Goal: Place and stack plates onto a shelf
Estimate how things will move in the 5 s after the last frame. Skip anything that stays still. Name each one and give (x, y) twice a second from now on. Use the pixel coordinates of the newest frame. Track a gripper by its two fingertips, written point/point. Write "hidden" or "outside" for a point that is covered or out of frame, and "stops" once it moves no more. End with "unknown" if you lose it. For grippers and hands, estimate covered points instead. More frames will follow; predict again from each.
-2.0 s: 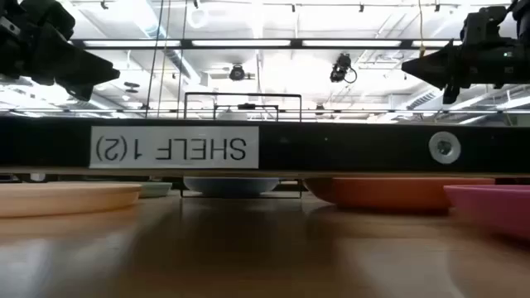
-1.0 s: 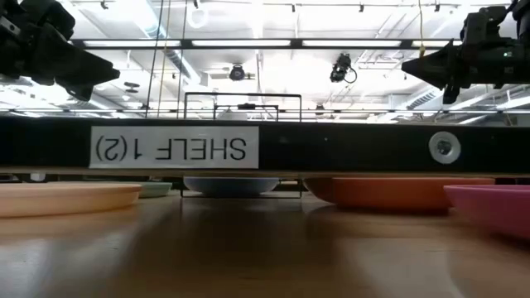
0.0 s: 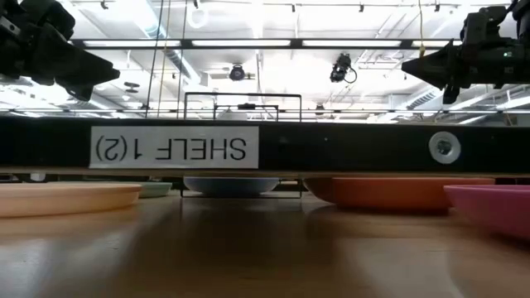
robot's left gripper: (118, 73)/(112, 67) (118, 73)/(112, 67) (123, 45)/(117, 38) (122, 22)/(116, 12) (122, 22)/(116, 13) (127, 29)/(125, 23) (122, 5)/outside (121, 4)/outside (122, 5)/outside (122, 6)/(119, 0) (124, 14)/(123, 9)
robot's right gripper: (402, 66)/(402, 67) (402, 66)/(402, 67) (402, 66)/(402, 67) (402, 66)/(402, 67) (403, 61)/(403, 62) (398, 80)/(398, 80) (383, 132)/(384, 132) (360, 169)/(359, 163) (368, 191)/(367, 187) (358, 163)/(358, 162) (326, 87)/(326, 86)

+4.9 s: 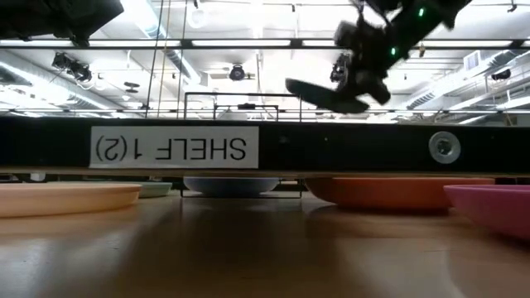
dark green plate: (326, 96) (296, 35) (256, 71) hidden hidden hidden hidden hidden hidden hidden hidden
red-orange plate: (399, 191) (399, 191) (399, 191) (399, 191) (399, 191) (399, 191) (399, 191) (399, 191) (401, 191) (403, 181) (370, 129)
robot's left gripper: (122, 7)/(120, 2) (125, 32)/(126, 27) (126, 35)/(127, 29) (128, 47)/(129, 42) (130, 67)/(130, 63) (139, 87)/(140, 81) (145, 106)/(146, 103) stops
robot's right gripper: (331, 99)/(331, 99) (323, 44)/(322, 43) (313, 78)/(311, 77) (273, 146)/(272, 145) (277, 154)/(273, 151) (312, 115)/(302, 112) (395, 151)/(389, 149) (450, 168)/(438, 165) (501, 168)/(478, 165) (493, 207)/(477, 202) (454, 134)/(452, 133)

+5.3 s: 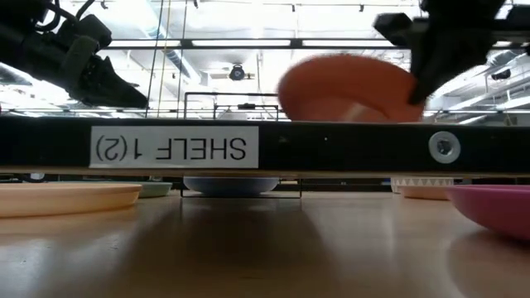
red-orange plate: (351, 98) (263, 94) hidden hidden hidden hidden hidden hidden hidden hidden hidden
pale green plate: (127, 189) (127, 189) (127, 189) (127, 189) (127, 187) (129, 181) (131, 174) (154, 131) (195, 47) (199, 27) (190, 63)
robot's left gripper: (145, 104)/(147, 100) (149, 96)/(150, 90) (148, 99)/(149, 92) (146, 104)/(147, 98) (143, 149)/(146, 147) (142, 184)/(145, 186) (137, 194)/(139, 196) (158, 124)/(158, 124) (190, 27)/(190, 27) (108, 22)/(106, 22) (54, 67)/(46, 66)
robot's right gripper: (409, 103)/(407, 103) (317, 114)/(315, 113) (303, 134)/(295, 127) (306, 116)/(296, 110) (346, 113)/(339, 109) (359, 116)/(352, 113) (361, 122)/(354, 118) (362, 122)/(355, 119) (385, 117)/(379, 113) (386, 89)/(382, 87) (386, 88)/(382, 87)

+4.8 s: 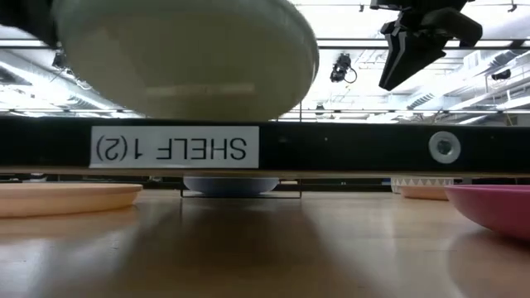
pale green plate: (185, 55) (198, 77) (210, 99) (219, 117) (219, 117) (219, 117) (219, 117) (225, 116) (235, 115) stops
peach plate: (56, 199) (56, 199) (56, 199) (56, 199) (69, 177) (82, 84) (182, 30) (217, 60) (236, 100) stops
robot's left gripper: (58, 42)/(57, 41) (96, 70)/(63, 68) (46, 152)/(8, 145) (37, 188)/(7, 188) outside (27, 50)/(27, 50) (79, 40)/(79, 40) (93, 74)/(79, 76) (77, 48)/(29, 41) outside outside
robot's right gripper: (387, 89)/(383, 87) (385, 88)/(381, 86) (383, 86)/(378, 84) (374, 83)/(370, 81) (373, 84)/(369, 82) (373, 84)/(369, 82) (373, 84)/(369, 82) (373, 84)/(369, 83) (375, 81)/(371, 80) (370, 64)/(365, 64) (370, 64)/(365, 64)

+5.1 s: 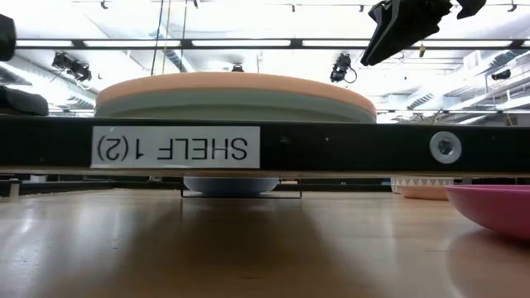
taupe plate: hidden (2, 66) (126, 13) (214, 30) (214, 82) (229, 84) stops
robot's left gripper: outside outside (144, 62)/(144, 62) (209, 80)/(209, 80) (215, 95)/(214, 89) (186, 96)/(179, 91) (155, 107)/(144, 102) (149, 93)/(139, 89) (140, 122)/(133, 125) (119, 123)/(114, 123) (105, 130)/(99, 129)
robot's right gripper: (370, 64)/(365, 64) (370, 63)/(364, 64) (369, 63)/(364, 63) (369, 63)/(364, 63) (370, 63)/(365, 64) (403, 108)/(396, 109) (395, 99)/(389, 100) (404, 104)/(397, 105) (385, 130)/(380, 130) (434, 169)/(434, 165) (459, 198)/(460, 192)

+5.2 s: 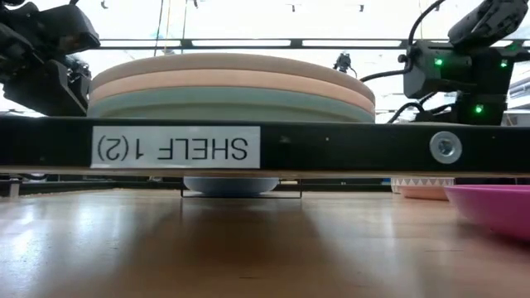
salmon pink plate: (441, 192) (415, 149) (329, 73) (257, 43) (233, 48) (235, 58) (238, 70) (235, 74) (233, 74) stops
magenta plate: (513, 211) (513, 211) (513, 211) (513, 211) (513, 211) (513, 211) (513, 211) (510, 206) (494, 178) (478, 150) (465, 127)
robot's left gripper: (102, 131)/(95, 129) (114, 97)/(106, 88) (118, 88)/(110, 78) (121, 83)/(115, 72) (122, 83)/(116, 72) (120, 84)/(113, 73) (120, 98)/(114, 89) (122, 143)/(121, 142) (127, 141)/(124, 142) (128, 140)/(124, 140) (160, 100)/(153, 101)
robot's right gripper: (460, 200)/(460, 195) (432, 167)/(432, 167) (366, 50)/(365, 50) (330, 46)/(329, 46) (351, 30)/(342, 32) (386, 10)/(351, 22) (357, 97)/(340, 97) (390, 93)/(376, 93) (470, 175)/(445, 174) (511, 201)/(508, 201) (430, 114)/(429, 115)

